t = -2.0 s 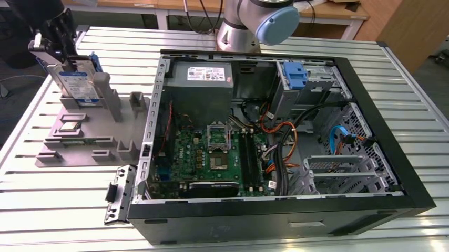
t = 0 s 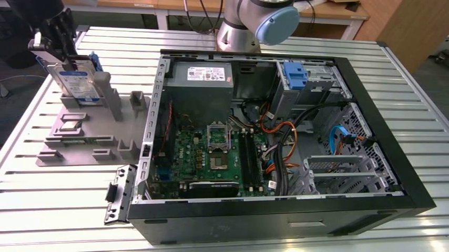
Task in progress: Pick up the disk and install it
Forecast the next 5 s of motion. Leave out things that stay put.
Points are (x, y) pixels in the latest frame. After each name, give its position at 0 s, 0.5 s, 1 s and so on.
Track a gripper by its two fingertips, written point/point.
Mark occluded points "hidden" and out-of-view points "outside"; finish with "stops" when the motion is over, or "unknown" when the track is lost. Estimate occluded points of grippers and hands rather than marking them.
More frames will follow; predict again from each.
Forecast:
hard disk in blue caddy: (79, 83) (79, 82) (78, 81) (77, 79) (76, 77) (76, 75) (75, 74) (74, 71) (72, 68) stops
gripper: (77, 67)/(74, 75) (77, 67)/(74, 74) (76, 64)/(72, 72) (76, 64)/(72, 72) (73, 60)/(70, 68) (73, 60)/(70, 67) (73, 58)/(69, 66) (70, 54)/(67, 61) (68, 50)/(65, 58) stops

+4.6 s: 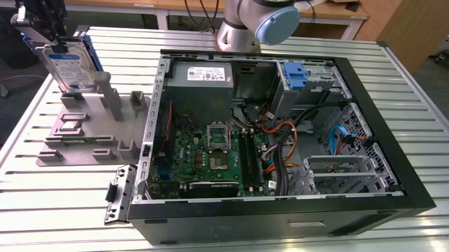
hard disk in blue caddy: (72, 67) (72, 67) (71, 65) (69, 62) (68, 60) (67, 59) (67, 58) (66, 56) stops
gripper: (68, 50)/(65, 58) (68, 50)/(64, 57) (68, 49)/(64, 56) (66, 45)/(62, 52) (64, 41)/(60, 48) (63, 40)/(59, 48) (63, 40)/(59, 47) (62, 37)/(58, 45) stops

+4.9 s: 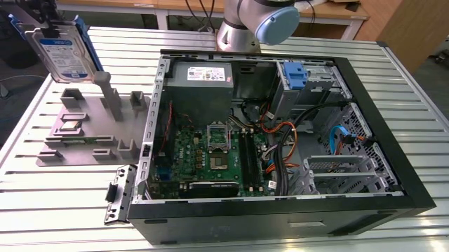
gripper: (61, 35)/(56, 43) (60, 34)/(56, 42) (60, 33)/(55, 41) (59, 33)/(55, 40) (59, 33)/(55, 40) (59, 32)/(55, 40) (59, 32)/(55, 40) (59, 32)/(55, 40) (59, 31)/(54, 39) (57, 28)/(53, 36) (57, 27)/(52, 35)

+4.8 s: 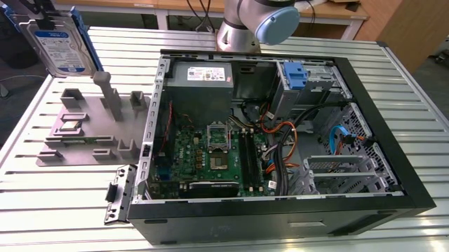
hard disk in blue caddy: (61, 47) (62, 47) (64, 47) (65, 47) (66, 47) (66, 45) (63, 39) (60, 31) (57, 25) (54, 20) (53, 17)
gripper: (57, 27)/(52, 35) (56, 27)/(52, 35) (56, 27)/(52, 34) (59, 27)/(54, 35) (63, 27)/(58, 35) (62, 26)/(58, 33) (59, 18)/(54, 26) (54, 9)/(49, 17) (50, 1)/(45, 9) outside/(42, 3) outside/(41, 0)

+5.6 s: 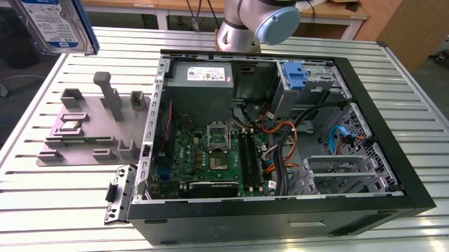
hard disk in blue caddy: (53, 17) (51, 18) (50, 19) (51, 20) (51, 21) (59, 22) (67, 22) (75, 23) (76, 22) (76, 20) (75, 17)
gripper: outside/(40, 0) outside/(39, 1) outside/(38, 3) outside/(38, 4) outside/(40, 5) outside/(46, 6) outside/(56, 6) outside/(66, 7) outside/(71, 7) outside/(69, 4) outside

